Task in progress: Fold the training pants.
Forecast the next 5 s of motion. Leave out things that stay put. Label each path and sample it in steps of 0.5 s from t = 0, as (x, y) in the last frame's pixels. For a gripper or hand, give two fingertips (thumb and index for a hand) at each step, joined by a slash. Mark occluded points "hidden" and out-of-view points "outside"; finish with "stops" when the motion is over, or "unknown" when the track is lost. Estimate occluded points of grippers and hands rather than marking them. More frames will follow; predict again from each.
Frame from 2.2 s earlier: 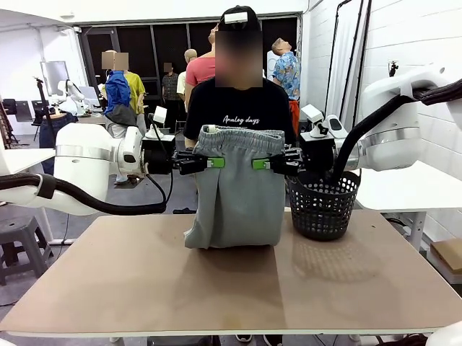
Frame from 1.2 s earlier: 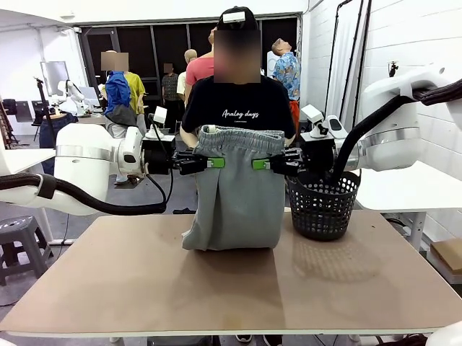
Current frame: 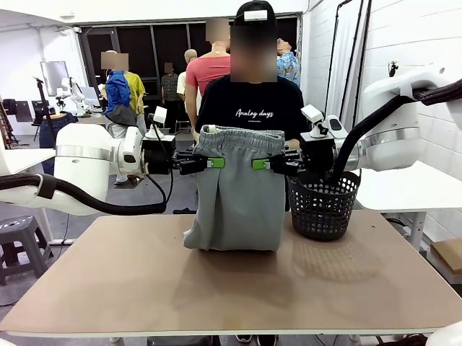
hand on the left: outside outside outside (226, 124)/(229, 121) (223, 119)/(227, 120) (214, 119)/(219, 123) (204, 122)/(209, 125) (204, 121)/(209, 125) (201, 119)/(203, 124) (230, 123)/(234, 104) (242, 131)/(245, 122)
hand on the right: outside (268, 141)/(264, 138) (266, 136)/(262, 133) (264, 127)/(259, 126) (263, 121)/(258, 122) (267, 120)/(265, 123) (276, 123)/(281, 119) (265, 132)/(261, 144) (257, 130)/(250, 150) stops

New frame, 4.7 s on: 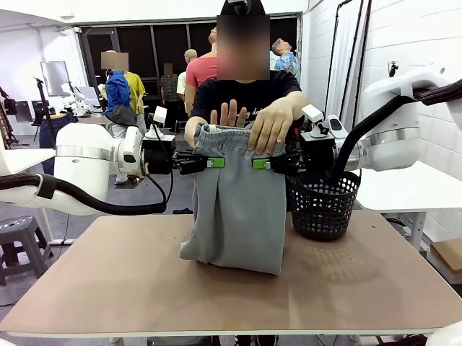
hand on the left: (241, 128)/(244, 108) (243, 134)/(246, 132) (244, 137)/(248, 146) (243, 133)/(246, 145) stops
hand on the right: (257, 130)/(251, 149) (257, 130)/(251, 148) (257, 130)/(250, 148) (278, 85)/(273, 89) outside outside outside outside outside outside outside
robot's left gripper: (225, 162)/(225, 162) (225, 163)/(225, 162) (225, 163)/(225, 162) (225, 163)/(225, 162) (225, 163)/(225, 162) (225, 162)/(225, 162) (225, 162)/(225, 162) (225, 162)/(225, 162) (224, 165)/(225, 163) (220, 172)/(222, 164) (215, 174)/(218, 161)
robot's right gripper: (252, 164)/(252, 165) (252, 163)/(253, 164) (252, 163)/(253, 164) (252, 163)/(253, 164) (252, 163)/(252, 164) (252, 163)/(252, 164) (252, 163)/(252, 164) (252, 163)/(252, 164) (252, 163)/(253, 165) (253, 159)/(257, 168) (256, 155)/(261, 168)

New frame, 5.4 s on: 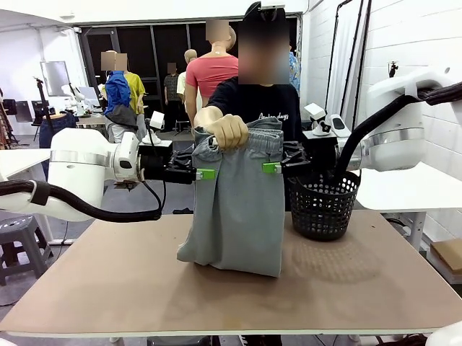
gray training pants: (236, 199) (234, 202) (237, 204) (239, 206) (238, 206) (238, 206) (240, 206) (239, 209) stops
hand on the left: (242, 131)/(245, 143) (241, 132)/(245, 144) (248, 133)/(251, 146) (253, 135)/(258, 150) (251, 135)/(255, 151) (250, 134)/(253, 151) (251, 134)/(255, 151) (250, 139)/(254, 155) stops
robot's left gripper: (215, 175)/(218, 161) (206, 178)/(208, 163) (199, 178)/(200, 162) (197, 176)/(196, 160) (195, 169)/(192, 153) (197, 171)/(192, 155) (199, 174)/(195, 158) (202, 172)/(199, 157) (203, 180)/(200, 166) (203, 189)/(203, 173) (201, 189)/(204, 173)
robot's right gripper: (257, 155)/(262, 168) (267, 156)/(270, 170) (274, 157)/(275, 170) (283, 151)/(280, 165) (282, 151)/(278, 165) (279, 153)/(276, 165) (277, 154)/(277, 164) (271, 165)/(272, 175) (269, 176)/(271, 186) (263, 184)/(265, 194) (258, 183)/(260, 195)

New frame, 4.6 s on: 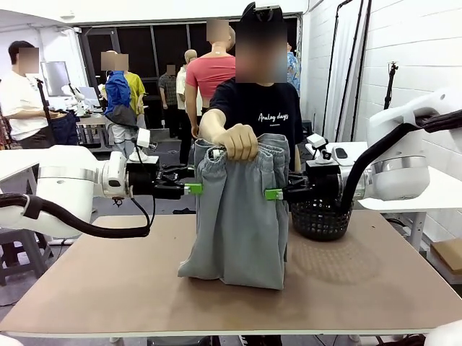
robot's left gripper: (202, 189)/(203, 174) (202, 191)/(204, 175) (213, 188)/(212, 173) (223, 188)/(223, 174) (227, 190)/(230, 175) (235, 187)/(235, 174) (242, 180)/(242, 170) (234, 174)/(234, 170) (234, 176)/(234, 175) stops
robot's right gripper: (262, 184)/(264, 194) (256, 184)/(259, 195) (254, 181)/(257, 194) (252, 171)/(255, 183) (253, 172)/(256, 184) (254, 171)/(256, 184) (256, 170)/(257, 179) (255, 171)/(256, 174) (254, 176)/(255, 177) stops

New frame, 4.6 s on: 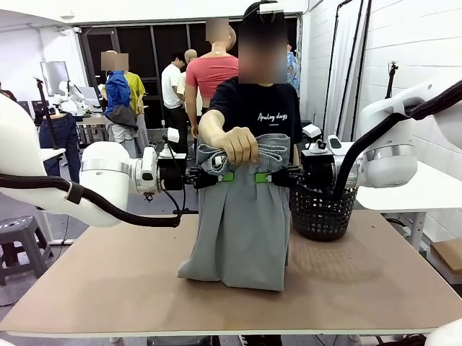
black perforated basket: (322, 203) (322, 203) (322, 203) (322, 203) (322, 203) (322, 203) (322, 203) (319, 199) (321, 190) (334, 174) (347, 157)
hand on the left: (252, 142)/(256, 161) outside outside outside outside outside outside outside outside outside (333, 152)/(345, 156)

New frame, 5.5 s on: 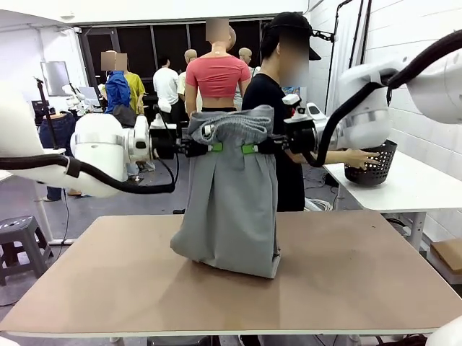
gray training pants: (230, 194) (226, 186) (226, 185) (222, 165) (221, 157) (224, 181) (224, 200) (226, 207) (227, 211) (227, 219) (227, 230)
hand on the left: (365, 149)/(379, 154) (363, 146)/(381, 159) (341, 175)/(350, 186) outside outside outside outside outside outside outside outside
hand on the right: outside (349, 142)/(357, 147) (334, 150)/(339, 154) outside outside outside outside outside outside outside outside
robot's left gripper: (223, 146)/(222, 145) (220, 135)/(220, 135) (220, 137)/(219, 136) (215, 115)/(214, 115) (215, 112)/(214, 112) (217, 138)/(216, 138) (215, 165)/(215, 165) (216, 184)/(216, 184) (217, 185)/(217, 185) (219, 209)/(219, 210) (219, 228)/(219, 229)
robot's right gripper: (242, 149)/(242, 150) (239, 139)/(239, 139) (240, 139)/(240, 139) (233, 120)/(232, 120) (232, 118)/(232, 119) (236, 146)/(236, 146) (238, 168)/(238, 168) (240, 185)/(239, 184) (239, 185)/(239, 184) (243, 205)/(243, 204) (246, 224)/(246, 223)

